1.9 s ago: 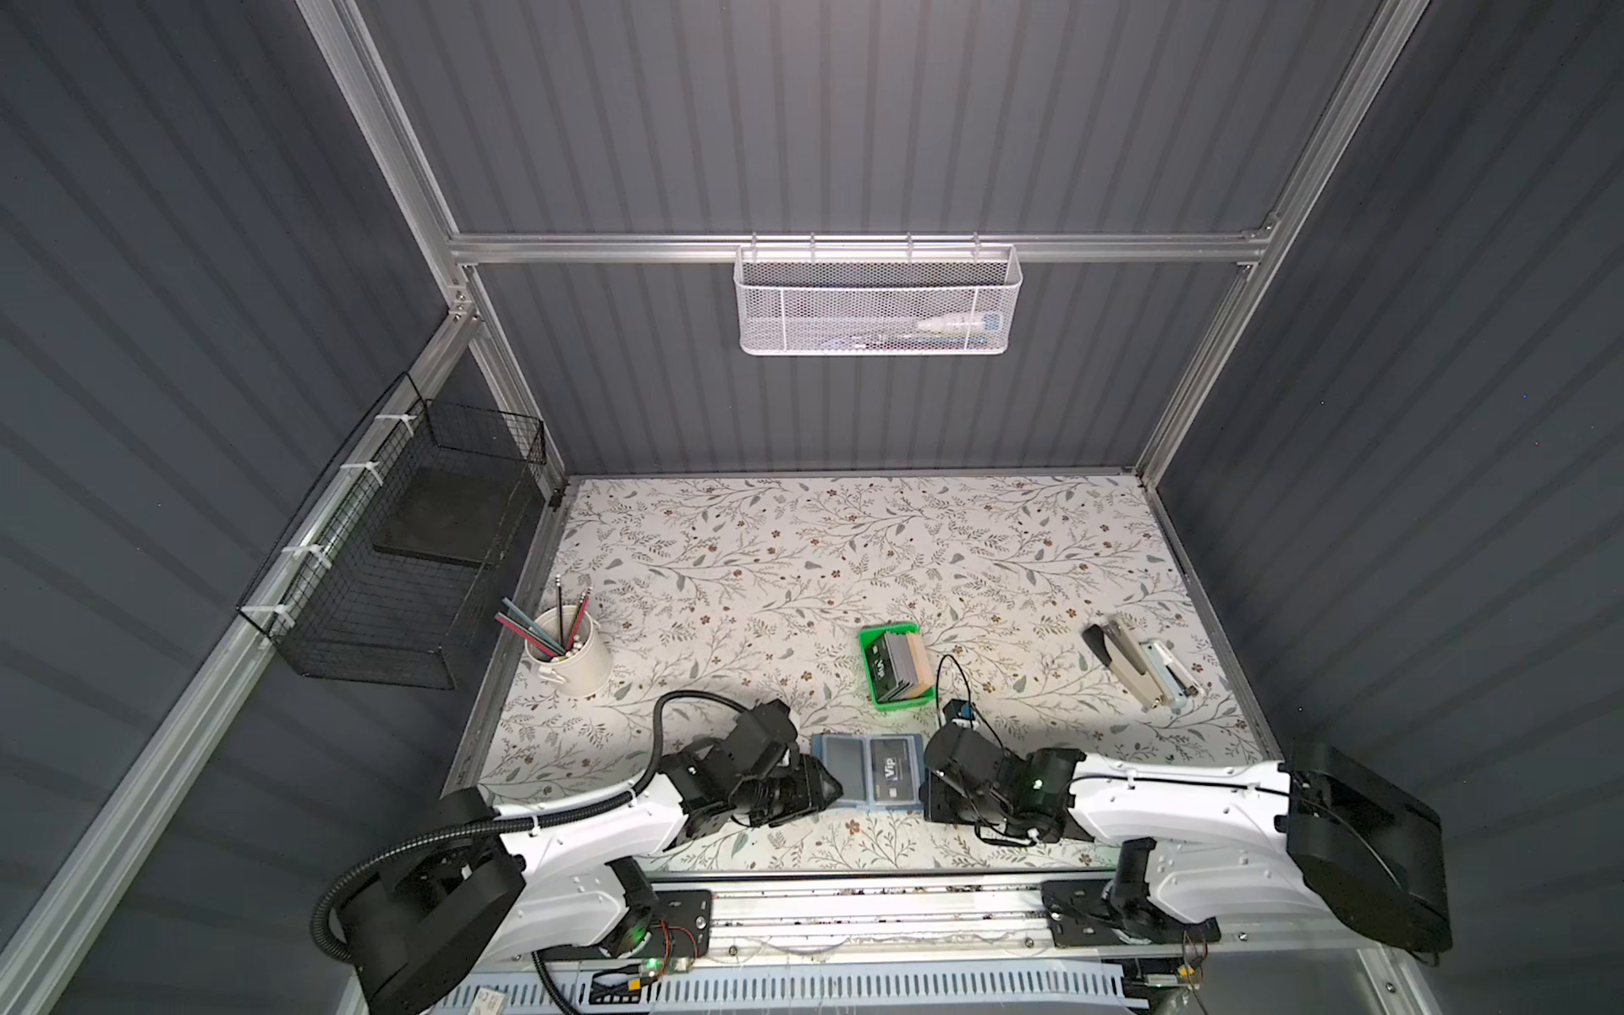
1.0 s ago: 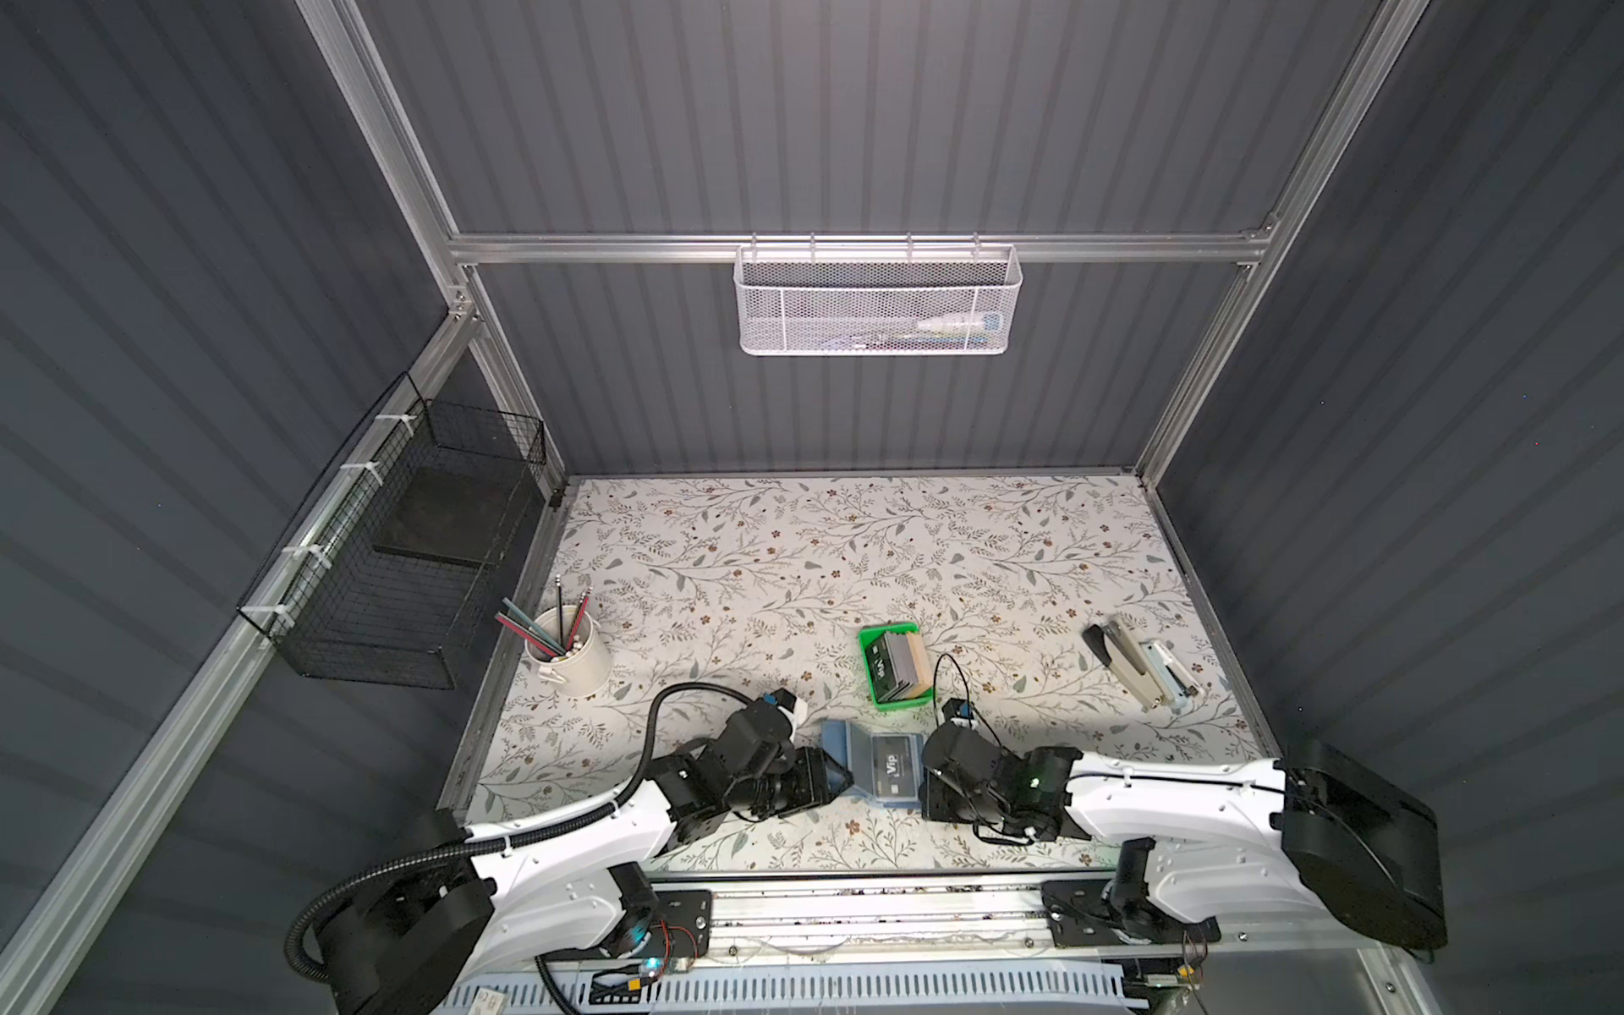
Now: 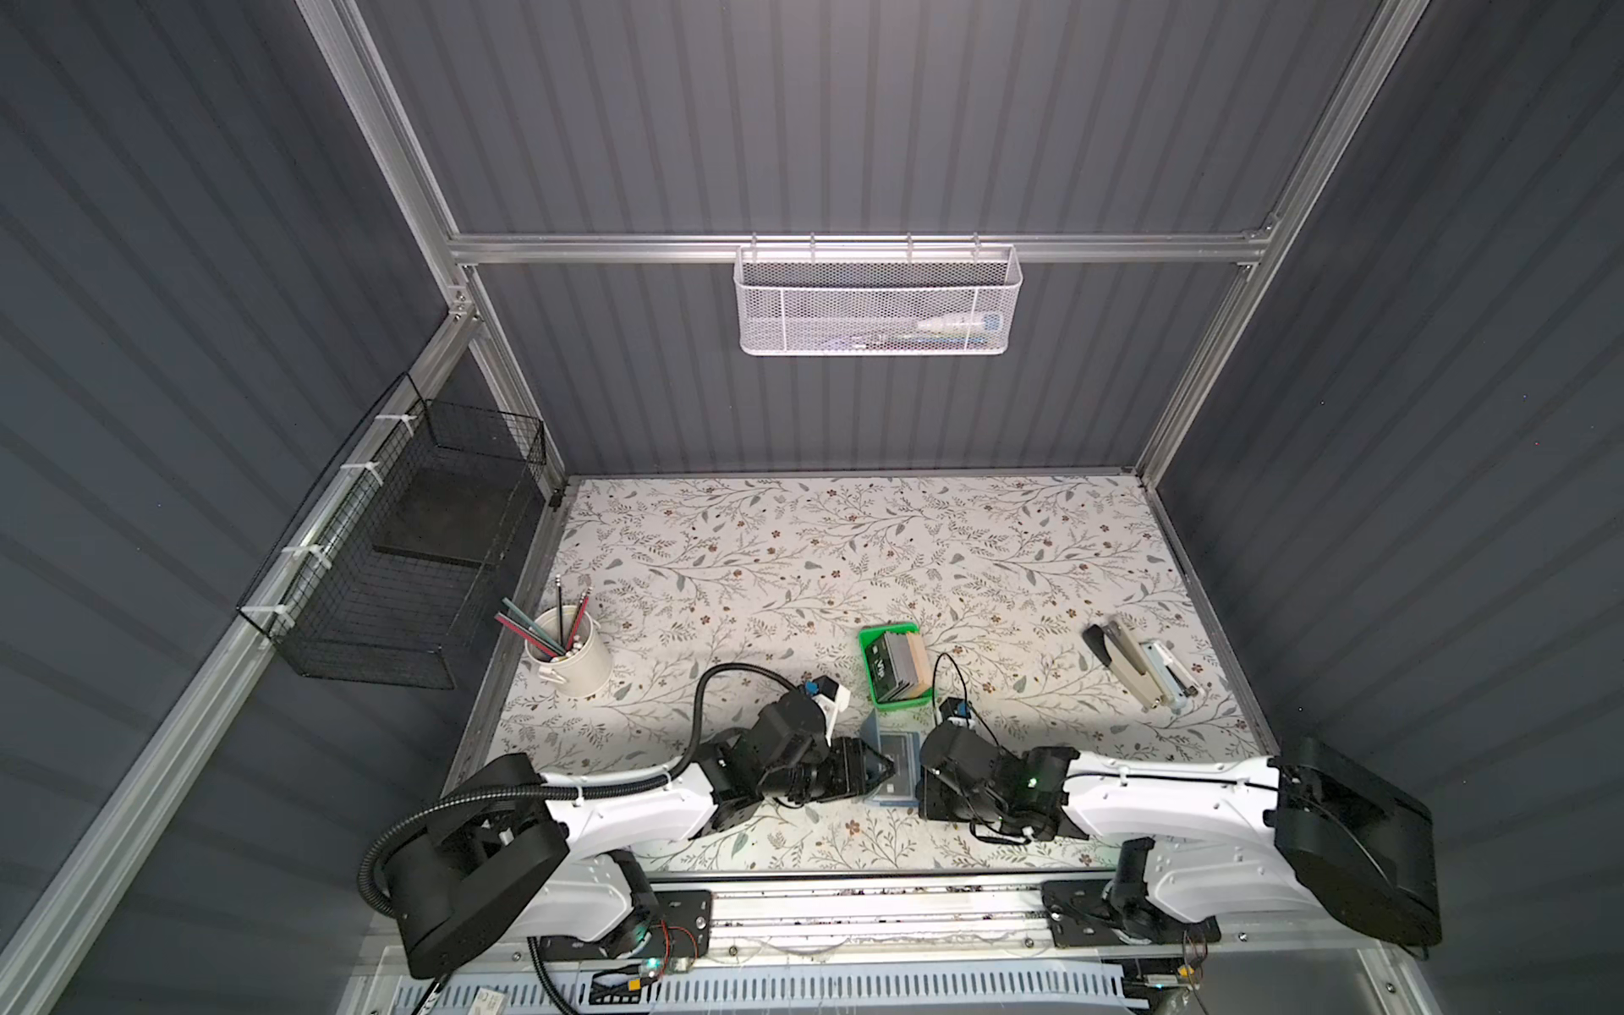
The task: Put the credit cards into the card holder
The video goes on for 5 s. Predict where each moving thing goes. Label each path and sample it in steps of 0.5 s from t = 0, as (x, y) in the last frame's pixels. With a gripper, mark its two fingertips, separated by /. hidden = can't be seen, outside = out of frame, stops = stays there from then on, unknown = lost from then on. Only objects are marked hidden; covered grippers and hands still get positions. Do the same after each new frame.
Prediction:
right gripper: (916, 797)/(916, 784) (924, 793)/(922, 780) (922, 783)/(921, 770) (917, 778)/(917, 765) (914, 782)/(914, 769) (911, 786)/(911, 773) (913, 786)/(913, 773) (919, 774)/(919, 761) (926, 765)/(926, 752) stops

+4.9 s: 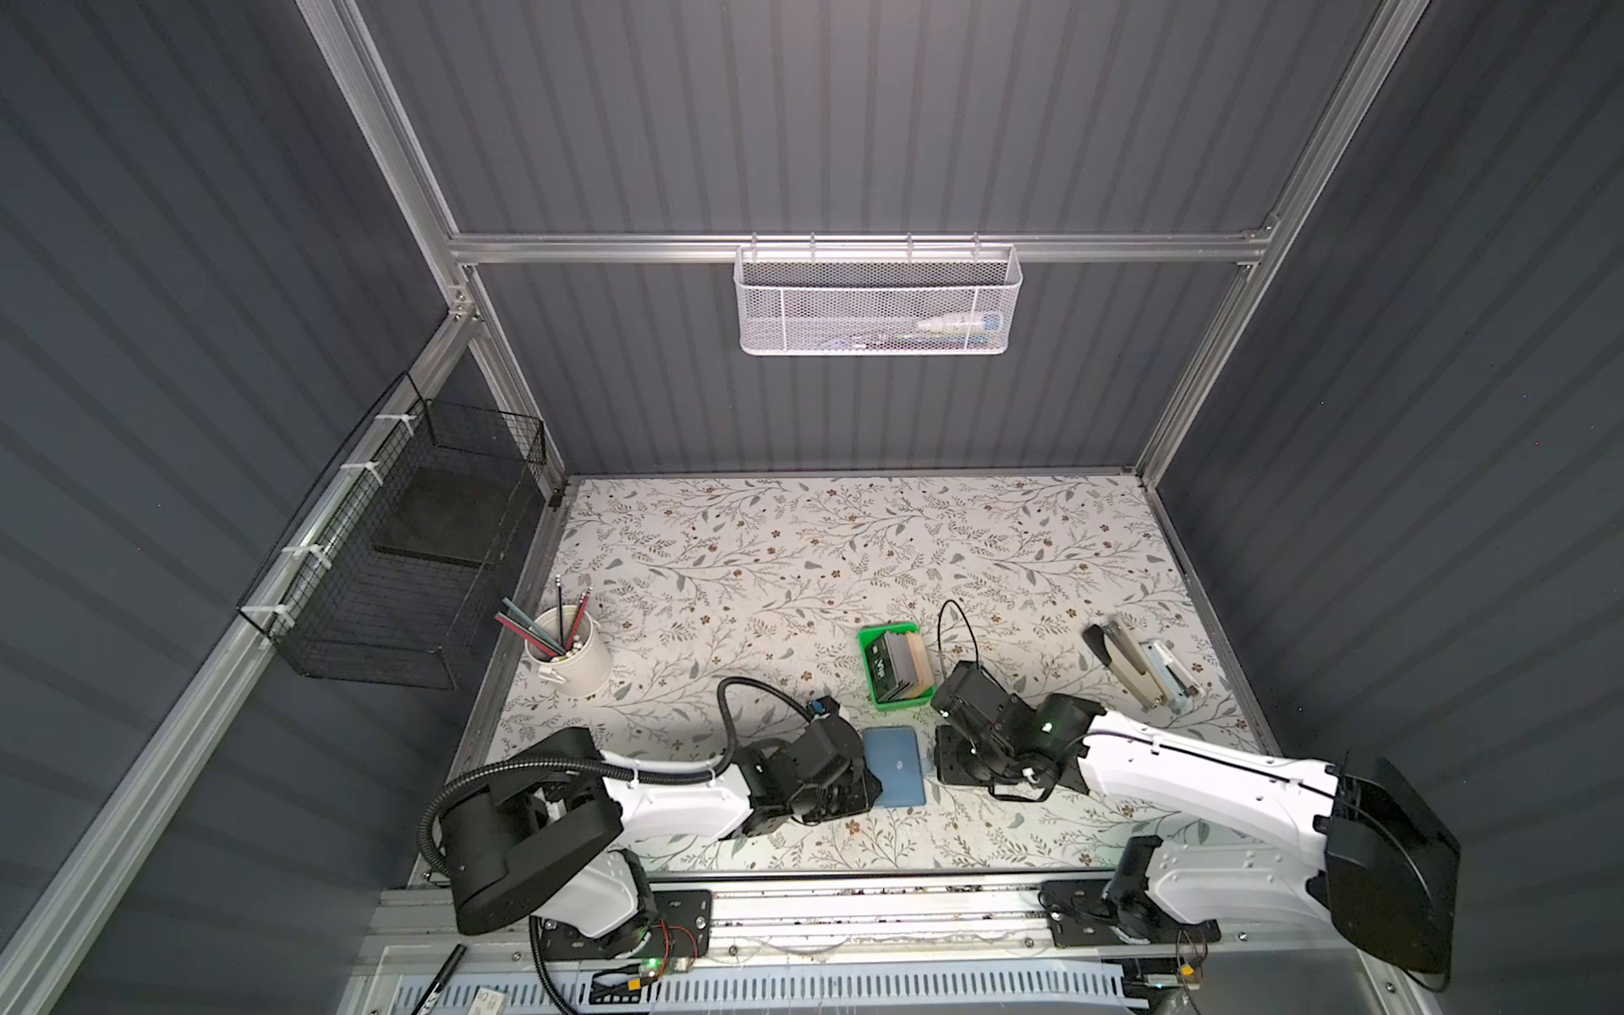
right gripper: (936, 761)/(934, 746) (932, 760)/(931, 746) (928, 758)/(928, 746) (924, 756)/(924, 743) (921, 754)/(921, 741) (921, 754)/(921, 743) (921, 754)/(921, 743) (920, 754)/(920, 743) (913, 756)/(913, 746) (903, 760)/(903, 750) (894, 761)/(894, 751)

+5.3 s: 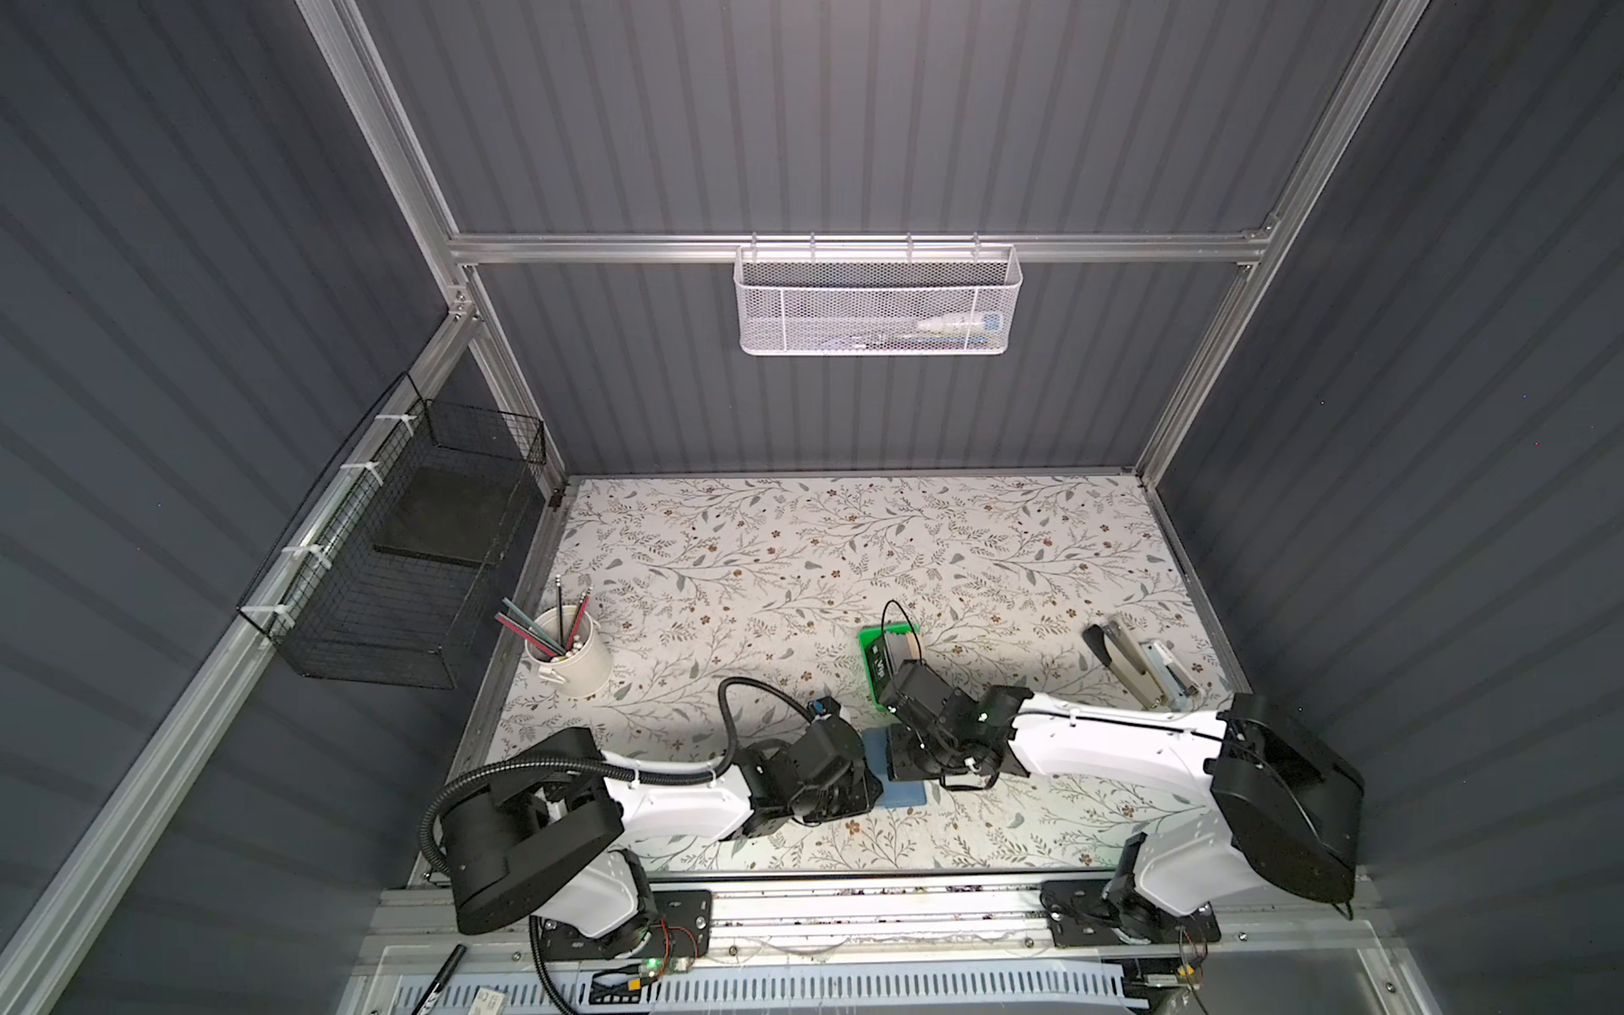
left gripper: (883, 792)/(878, 782) (883, 792)/(878, 782) (883, 792)/(878, 782) (883, 792)/(878, 782) (883, 792)/(878, 782) (883, 792)/(878, 782) (883, 792)/(878, 782) (880, 797)/(876, 777) (870, 796)/(867, 758) (858, 774)/(853, 726) (826, 734)/(824, 684)
right gripper: (891, 761)/(891, 751) (891, 762)/(891, 752) (891, 764)/(891, 754) (891, 764)/(891, 754) (891, 766)/(891, 756) (891, 760)/(891, 750) (910, 763)/(908, 746) (938, 778)/(930, 748) (950, 792)/(936, 749) (952, 792)/(936, 743) (966, 779)/(955, 729)

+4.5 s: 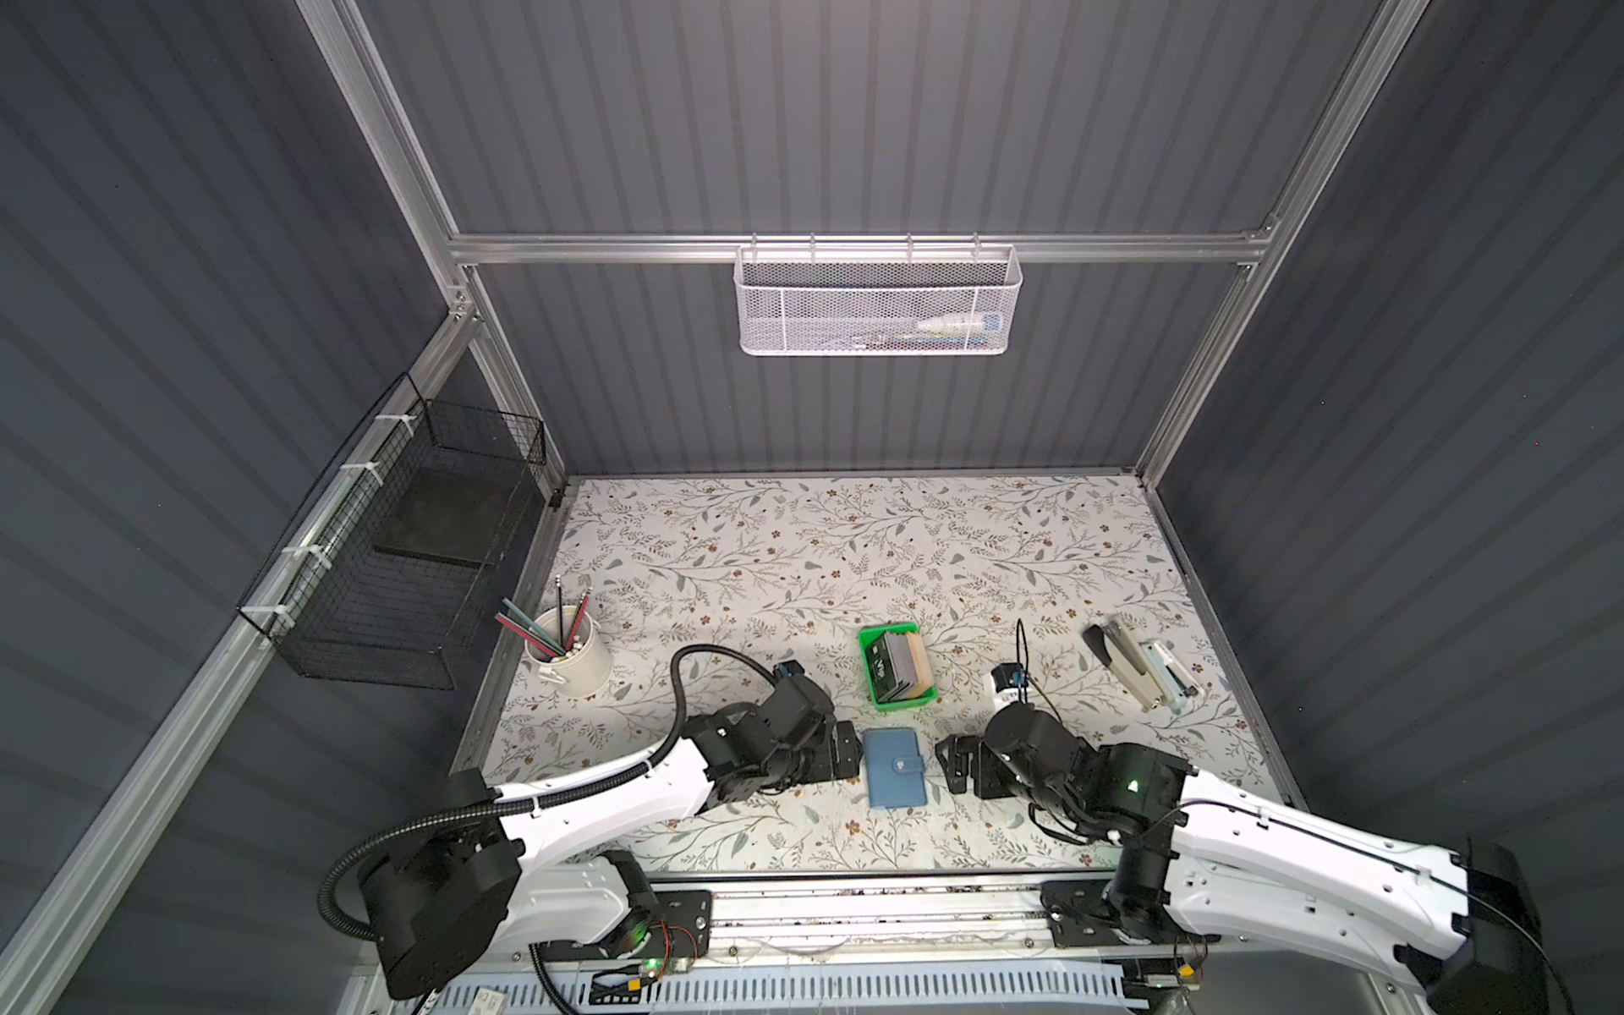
left gripper: (858, 774)/(853, 726) (826, 734)/(824, 684) (776, 692)/(775, 644) (723, 664)/(721, 619) (701, 658)/(699, 616) (691, 652)/(687, 610) (699, 654)/(696, 608) stops
right gripper: (952, 792)/(936, 743) (966, 779)/(955, 729) (979, 757)/(972, 707) (986, 718)/(980, 670) (990, 683)/(990, 638) (1005, 669)/(1011, 626) (1024, 658)/(1032, 615) (1042, 642)/(1051, 599) stops

